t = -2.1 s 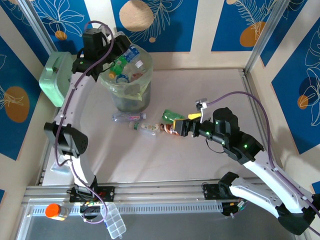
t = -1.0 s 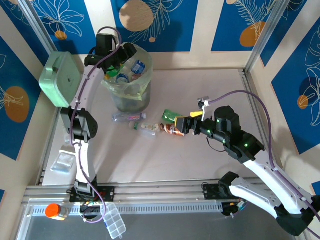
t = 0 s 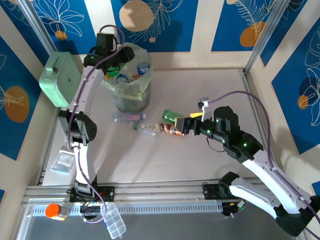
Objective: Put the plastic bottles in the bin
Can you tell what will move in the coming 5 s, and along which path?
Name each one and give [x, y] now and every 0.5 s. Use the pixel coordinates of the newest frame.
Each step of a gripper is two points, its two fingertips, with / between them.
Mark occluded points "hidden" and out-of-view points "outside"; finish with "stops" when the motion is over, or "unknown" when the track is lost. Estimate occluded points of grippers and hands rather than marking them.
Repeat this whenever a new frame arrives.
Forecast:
clear bottle with blue label: [142, 63] [141, 64] [141, 65] [142, 71] stops
green bottle with yellow cap: [175, 119] [175, 119] [175, 119] [175, 119] [175, 119] [175, 119] [177, 118] [182, 114] [185, 108] [184, 106] [172, 121]
robot's left gripper: [122, 57]/[129, 53] [119, 53]/[128, 50] [126, 55]/[136, 52] [125, 61]/[136, 58] [110, 57]/[124, 53] [112, 98]/[124, 94] [114, 109]/[125, 107] [116, 109]/[126, 106] [117, 109]/[127, 107] [128, 113]/[141, 113] [149, 107]/[158, 109]
robot's right gripper: [179, 116]/[194, 114] [179, 117]/[194, 115] [179, 117]/[194, 115] [178, 116]/[193, 115] [173, 113]/[189, 113] [171, 115]/[187, 114] [171, 118]/[187, 114] [179, 114]/[190, 112] [184, 112]/[193, 111] [184, 99]/[193, 100] [170, 117]/[175, 114]

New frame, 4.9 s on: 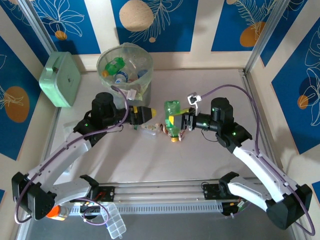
green bottle with yellow cap: [173, 119] [167, 128] [169, 127] [150, 97] [131, 67] [125, 57] [127, 61] [129, 64] [131, 65] stops
robot's left gripper: [144, 106]/[154, 108] [163, 110]/[169, 114] [165, 109]/[169, 111] [137, 70]/[143, 70] [107, 40]/[115, 36] [115, 51]/[123, 47] [113, 56]/[126, 51] [111, 52]/[119, 49] [119, 55]/[129, 52] [103, 53]/[121, 49] [96, 94]/[110, 84]
robot's right gripper: [172, 114]/[178, 112] [165, 124]/[170, 120] [165, 125]/[172, 118] [176, 121]/[186, 111] [177, 121]/[188, 113] [174, 122]/[185, 114] [173, 121]/[185, 113] [172, 121]/[184, 113] [172, 120]/[185, 113] [172, 119]/[186, 114] [167, 123]/[184, 121]

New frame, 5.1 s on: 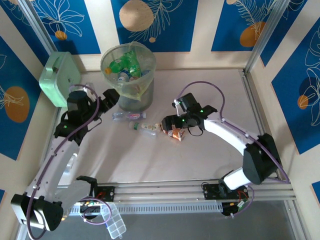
brown coffee bottle: [171, 131] [171, 131] [171, 133] [171, 133] [169, 124] [168, 127] [168, 126] [149, 86] [126, 55] [122, 63] [124, 69]
robot's left gripper: [100, 100]/[112, 91] [106, 117]/[118, 110] [107, 118]/[119, 113] [110, 118]/[122, 113] [135, 117]/[149, 119] [155, 108]/[164, 112] [162, 108]/[166, 110] [135, 68]/[140, 68] [105, 36]/[111, 33] [104, 51]/[109, 49] [108, 60]/[117, 56]
robot's right gripper: [167, 124]/[183, 122] [167, 130]/[183, 127] [171, 137]/[181, 135] [174, 138]/[183, 136] [171, 130]/[178, 128] [168, 133]/[173, 131] [168, 133]/[173, 131] [172, 128]/[182, 122] [175, 124]/[186, 119] [174, 122]/[185, 119] [173, 122]/[185, 119]

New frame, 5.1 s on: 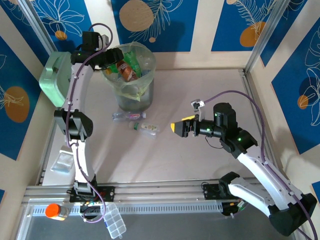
clear bottle with green neck band: [146, 128] [146, 128] [146, 128] [146, 128] [145, 129] [145, 130] [146, 127] [149, 121] [151, 119] [152, 121] [147, 100]
robot's left gripper: [108, 60]/[118, 56] [97, 50]/[108, 47] [100, 78]/[109, 73] [101, 102]/[110, 97] [101, 112]/[110, 108] [101, 113]/[110, 110] [103, 114]/[112, 111] [123, 110]/[132, 110] [138, 101]/[141, 104] [148, 103]/[148, 104] [134, 75]/[136, 76]
robot's right gripper: [173, 122]/[184, 119] [173, 122]/[184, 119] [161, 123]/[174, 123] [148, 121]/[161, 119] [144, 135]/[157, 129] [147, 138]/[155, 131] [149, 136]/[157, 130] [152, 128]/[158, 125] [154, 130]/[157, 126] [155, 131]/[157, 128] [163, 127]/[168, 121]

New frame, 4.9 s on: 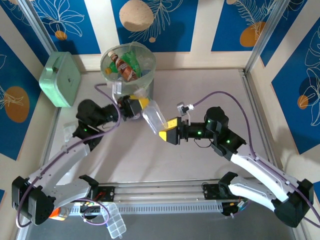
clear bottle with green neck band: [151, 113] [130, 47] [131, 56] [134, 62] stops
robot's left gripper: [143, 91]/[144, 93] [114, 32]/[118, 31] [122, 46]/[126, 43] [124, 52]/[129, 50] [119, 50]/[131, 46] [100, 62]/[111, 55] [91, 117]/[95, 103] [110, 123]/[111, 109] [115, 119]/[116, 109] [115, 116]/[117, 109] [108, 117]/[111, 109]
robot's right gripper: [160, 129]/[164, 123] [167, 126]/[175, 121] [170, 126]/[179, 121] [167, 125]/[177, 121] [167, 125]/[177, 121] [170, 122]/[180, 119] [175, 120]/[186, 118] [177, 122]/[187, 120] stops

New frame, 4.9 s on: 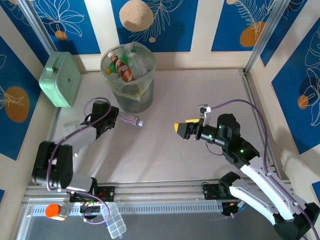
clear bottle with green neck band: [135, 61] [135, 61] [135, 61] [135, 62] [135, 63] [136, 63] [136, 64] [137, 64] [139, 65] stops
clear bottle with purple label: [126, 119] [121, 95] [116, 72] [115, 66] [118, 70] [116, 72] [116, 73] [120, 74] [123, 76] stops
robot's left gripper: [110, 117]/[113, 110] [99, 112]/[104, 105] [90, 67]/[95, 58] [96, 56]/[101, 48] [100, 66]/[109, 56] [89, 62]/[101, 51] [99, 58]/[107, 54] [109, 59]/[116, 57] [117, 55]/[130, 55] [124, 59]/[136, 61] [122, 58]/[138, 60]

